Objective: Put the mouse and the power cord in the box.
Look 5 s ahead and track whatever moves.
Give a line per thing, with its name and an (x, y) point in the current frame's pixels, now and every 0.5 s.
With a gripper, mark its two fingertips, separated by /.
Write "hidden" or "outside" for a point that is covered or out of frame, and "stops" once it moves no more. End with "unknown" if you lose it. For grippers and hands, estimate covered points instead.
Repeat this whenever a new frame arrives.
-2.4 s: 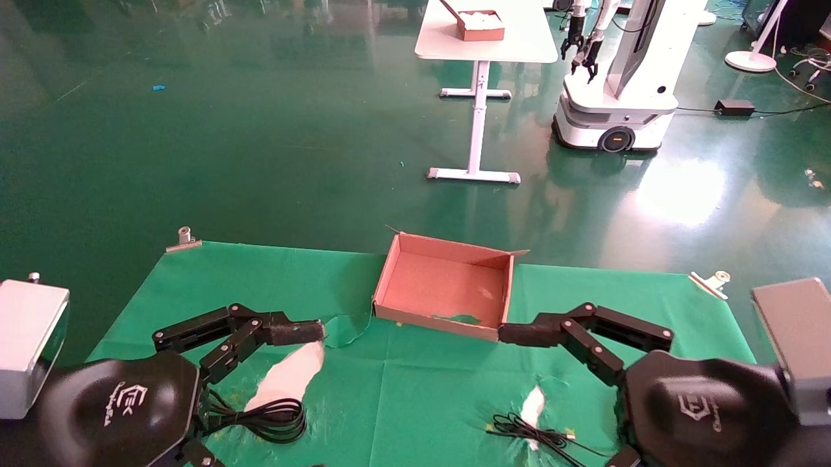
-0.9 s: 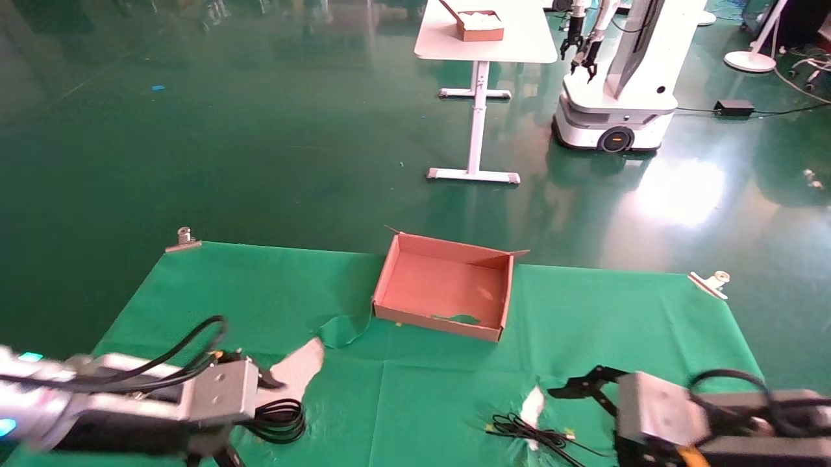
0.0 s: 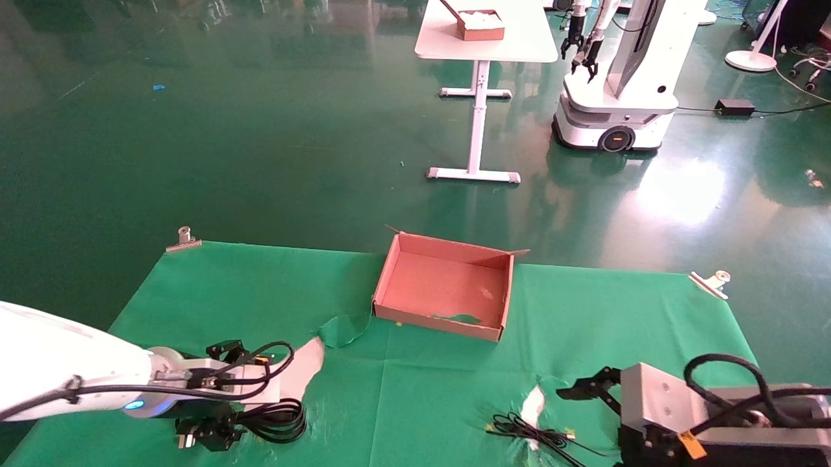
black coiled power cord: (251, 419) (252, 417) (254, 416) (255, 412) (256, 405) (257, 398) (263, 386) (336, 331) (453, 278) (460, 301) (460, 305)
black wired mouse: (644, 438) (644, 438) (644, 438) (644, 438) (644, 438) (644, 438) (645, 431) (626, 379) (625, 285) (611, 293) (590, 310)
robot's left gripper: (243, 434)/(252, 380) (245, 424)/(254, 373) (245, 424)/(254, 372) (245, 423)/(254, 372) (247, 419)/(255, 377) (251, 409)/(255, 387) (254, 399)/(255, 390) (336, 321)/(336, 314) (434, 278)/(436, 271) (442, 282)/(444, 273) (416, 274)/(419, 252)
robot's right gripper: outside/(563, 396) outside/(573, 405) (546, 442)/(549, 388) (540, 439)/(545, 388) (539, 437)/(543, 392) (537, 429)/(539, 401) (537, 415)/(538, 406) (563, 304)/(564, 300) (621, 224)/(623, 220) (622, 221)/(624, 217) (574, 210)/(576, 206)

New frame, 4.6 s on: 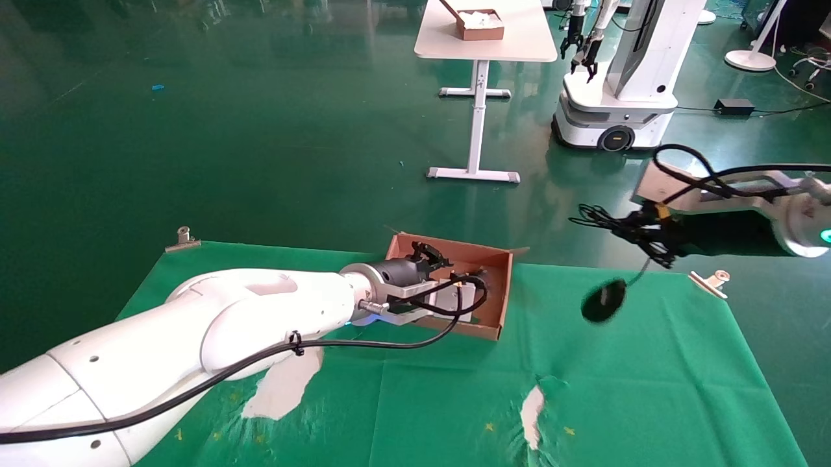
black wired mouse: (604, 298) (587, 313) (475, 290) (433, 284) (439, 287) (464, 282) stops
robot's left gripper: (442, 283)/(444, 272) (397, 269)/(400, 244) (327, 273)/(327, 233) (325, 276)/(325, 232) (326, 276)/(325, 232) (326, 276)/(325, 232) (326, 277)/(325, 232) (340, 320)/(333, 276) (374, 375)/(358, 330) (391, 392)/(371, 339) (360, 412)/(347, 334)
robot's right gripper: (615, 221)/(617, 217) (557, 206)/(559, 202) (455, 204)/(456, 200) (456, 244)/(456, 240) (455, 245)/(457, 236) (450, 261)/(457, 235) (442, 287)/(461, 247) (448, 306)/(473, 255) (471, 349)/(492, 280) (504, 440)/(512, 331) (507, 447)/(513, 335)

